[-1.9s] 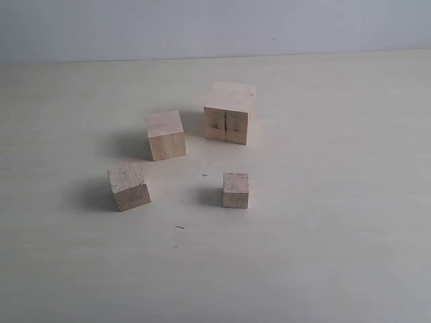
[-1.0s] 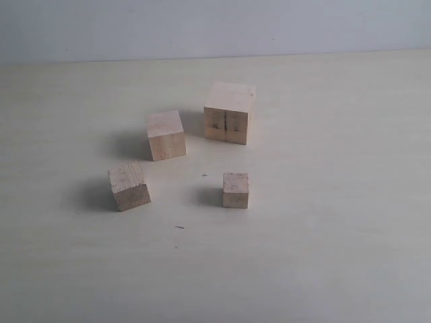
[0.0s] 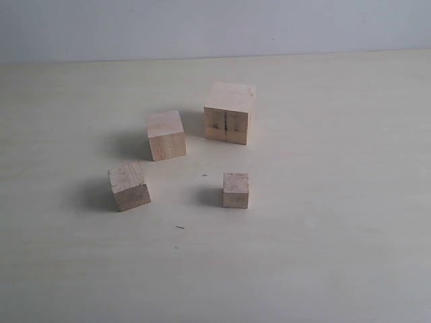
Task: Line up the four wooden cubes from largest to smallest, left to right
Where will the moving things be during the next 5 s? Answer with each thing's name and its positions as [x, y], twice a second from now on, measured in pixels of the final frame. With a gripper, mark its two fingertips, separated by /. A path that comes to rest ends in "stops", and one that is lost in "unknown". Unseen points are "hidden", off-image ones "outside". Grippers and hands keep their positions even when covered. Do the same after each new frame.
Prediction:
largest wooden cube: [230, 113] [230, 113] [230, 113] [230, 113] [230, 113] [229, 113] [221, 104] [192, 68] [119, 98] [105, 124] [127, 133]
second-largest wooden cube: [166, 135] [166, 135] [166, 135] [166, 135] [166, 135] [166, 135] [166, 135] [166, 135] [166, 135] [166, 135] [178, 136]
robot's right gripper: outside outside [338, 116]/[338, 116] [244, 130]/[283, 117] [220, 118]/[262, 86] [218, 118]/[247, 81] [225, 124]/[238, 90] [194, 70]/[205, 32] [109, 119]/[108, 75] [104, 145]/[108, 105] [141, 146]/[147, 114]

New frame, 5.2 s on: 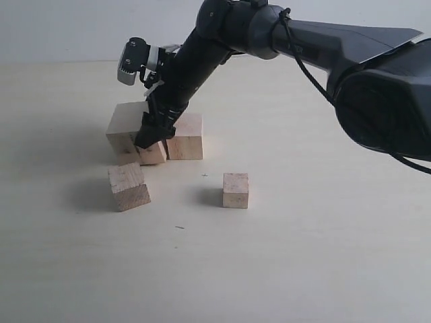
largest wooden cube: [136, 133] [132, 133] [126, 133] [131, 133] [135, 133] [135, 133] [132, 133] [127, 132] [125, 131] stops
second-largest wooden cube: [185, 136] [185, 136] [185, 136] [185, 136] [185, 136] [185, 136] [179, 135] [170, 134] stops
robot's right gripper: [140, 144]/[148, 112] [135, 144]/[145, 112] [129, 145]/[139, 111] [118, 87]/[133, 42] [203, 130]/[214, 95] [181, 148]/[192, 110] [185, 144]/[191, 119] [170, 147]/[178, 120] [167, 141]/[172, 112] [168, 146]/[173, 117] [166, 144]/[173, 116]

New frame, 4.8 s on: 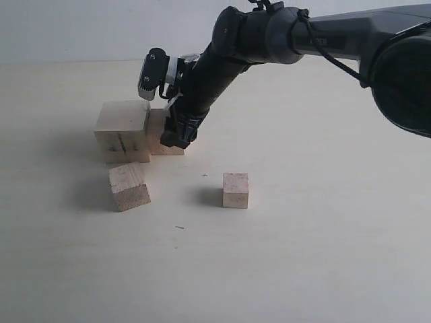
second-smallest wooden cube: [129, 186] [129, 186] [129, 186] [129, 186] [129, 186] [129, 186] [129, 186] [127, 187] [137, 166] [196, 63] [210, 110]
robot's right gripper: [166, 144]/[173, 116] [169, 147]/[175, 119] [175, 158]/[181, 118] [167, 80]/[180, 27] [181, 116]/[190, 65] [134, 178]/[136, 123] [125, 212]/[123, 158] [127, 203]/[126, 172] [123, 185]/[123, 153] [193, 76]/[202, 46] [215, 139]/[224, 116]

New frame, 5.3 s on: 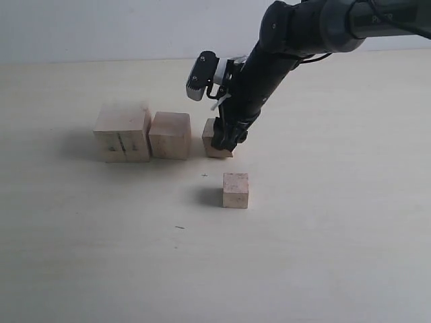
second-smallest wooden cube: [218, 138] [211, 136] [203, 135] [197, 133] [195, 134] [194, 137] stops
smallest wooden cube: [236, 190] [236, 190] [236, 190] [236, 190] [236, 190] [236, 190] [236, 190] [236, 190] [236, 190] [236, 190] [239, 182]
robot's right gripper: [216, 147]/[224, 124] [215, 150]/[221, 126] [206, 149]/[212, 126] [195, 145]/[201, 120] [195, 147]/[198, 120] [194, 151]/[199, 121] [186, 105]/[195, 61] [255, 71]/[273, 27] [243, 172]/[256, 134] [221, 201]/[230, 162] [239, 205]/[247, 169]

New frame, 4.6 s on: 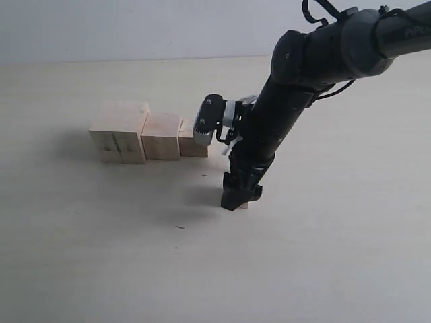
smallest wooden cube: [236, 190] [240, 180] [236, 154] [231, 129] [227, 138] [223, 141] [220, 141] stops
robot's right gripper: [224, 205]/[233, 167] [240, 200]/[246, 173] [239, 178]/[244, 156] [232, 147]/[235, 125] [227, 155]/[230, 134] [226, 157]/[229, 136] [222, 157]/[224, 136] [221, 161]/[224, 132] [217, 115]/[226, 81] [247, 119]/[247, 119] [234, 142]/[234, 142]

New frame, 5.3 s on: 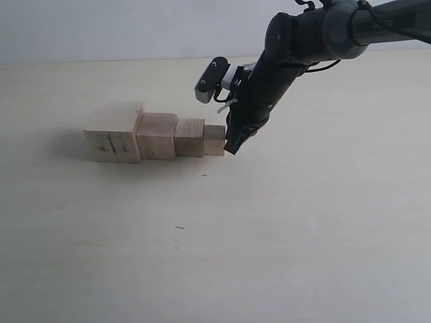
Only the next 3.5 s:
robot's right gripper: [230, 140]/[230, 140] [268, 58]/[268, 58] [318, 22]/[318, 21] [382, 149]/[383, 149] outside outside outside outside

